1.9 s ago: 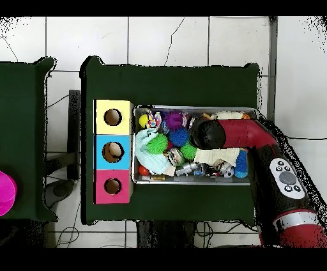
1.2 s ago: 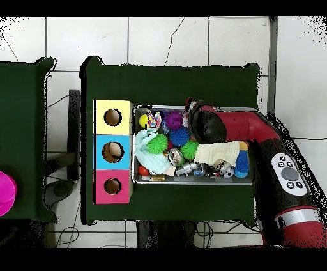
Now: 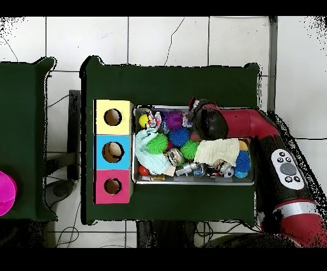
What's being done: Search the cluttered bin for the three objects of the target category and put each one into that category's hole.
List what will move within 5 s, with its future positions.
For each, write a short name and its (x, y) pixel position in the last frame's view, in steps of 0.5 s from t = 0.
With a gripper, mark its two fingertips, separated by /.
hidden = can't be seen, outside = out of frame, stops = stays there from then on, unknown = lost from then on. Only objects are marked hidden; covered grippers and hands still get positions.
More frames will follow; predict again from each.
tan animal-shaped toy: hidden hidden hidden (205, 119) (204, 120) (202, 121) (199, 119) (199, 118) (198, 119) (198, 118) (194, 110)
robot gripper: (197, 106)/(211, 106) (200, 110)/(214, 110) (204, 111)/(217, 112) (205, 120)/(218, 123) (204, 124)/(216, 128) (198, 124)/(211, 127) (194, 121)/(206, 122) (194, 120)/(204, 120) (194, 120)/(203, 121) (194, 120)/(202, 120) (190, 111)/(199, 111)

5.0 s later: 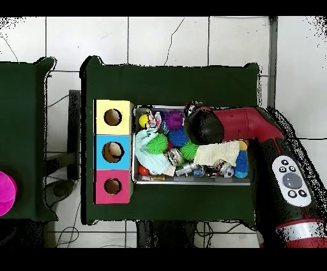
tan animal-shaped toy: (194, 108) (186, 102) (174, 119) (155, 152) (138, 174) (129, 187) (114, 200) (101, 204) (102, 197) (105, 190) (111, 185)
robot gripper: (189, 109)/(199, 109) (181, 103)/(192, 103) (168, 119)/(180, 121) (150, 151)/(160, 154) (133, 172)/(143, 177) (123, 184)/(133, 191) (108, 197)/(118, 204) (96, 200)/(105, 208) (97, 193)/(105, 201) (100, 187)/(108, 195) (107, 181)/(115, 189)

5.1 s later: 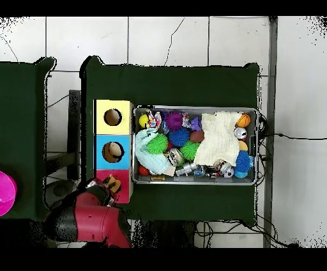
robot gripper: (108, 180)/(116, 188) (108, 176)/(120, 187) (106, 175)/(118, 187) (115, 166)/(128, 177) (135, 146)/(149, 154) (157, 131)/(172, 137) (177, 123)/(192, 126) (191, 119)/(205, 121) (196, 118)/(209, 119) (196, 120)/(209, 120) (195, 122)/(208, 122)

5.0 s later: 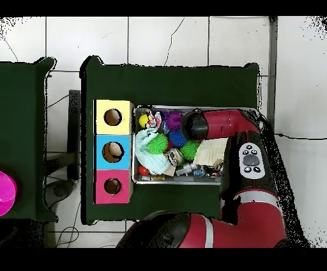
cream cloth: (219, 139) (219, 139) (219, 139) (219, 139) (218, 138) hidden hidden (177, 136) (175, 139) hidden hidden
robot gripper: (195, 122)/(208, 122) (197, 127)/(211, 126) (201, 131)/(214, 129) (207, 133)/(217, 131) (207, 133)/(213, 131) (183, 129)/(188, 128) (166, 126)/(171, 125) (167, 132)/(172, 131) (170, 140)/(175, 140) (168, 144)/(173, 144) (167, 145)/(172, 145)

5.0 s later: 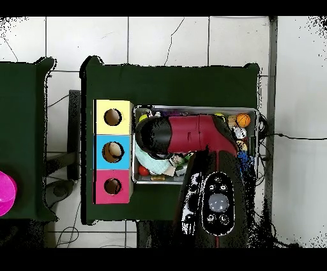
robot gripper: (167, 145)/(172, 145) (166, 143)/(179, 143) (173, 139)/(188, 138) (178, 138)/(193, 137) (180, 140)/(194, 139) (184, 141)/(198, 141) (189, 143)/(202, 143) (193, 145)/(206, 145) (194, 147)/(205, 146) (195, 148)/(202, 147) (190, 145)/(197, 145)

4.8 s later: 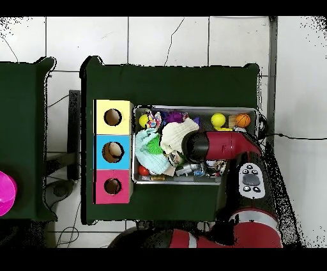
small pale yellow toy: hidden hidden hidden hidden hidden hidden (137, 173) (128, 178) (120, 181) (116, 183) (116, 184)
robot gripper: (194, 147)/(201, 147) (184, 142)/(191, 142) (180, 140)/(188, 140) (166, 146)/(174, 146) (148, 157)/(156, 158) (137, 167)/(144, 170) (131, 172)/(138, 177) (123, 176)/(130, 182) (116, 179)/(123, 185) (111, 181)/(119, 187) (111, 182)/(119, 187)

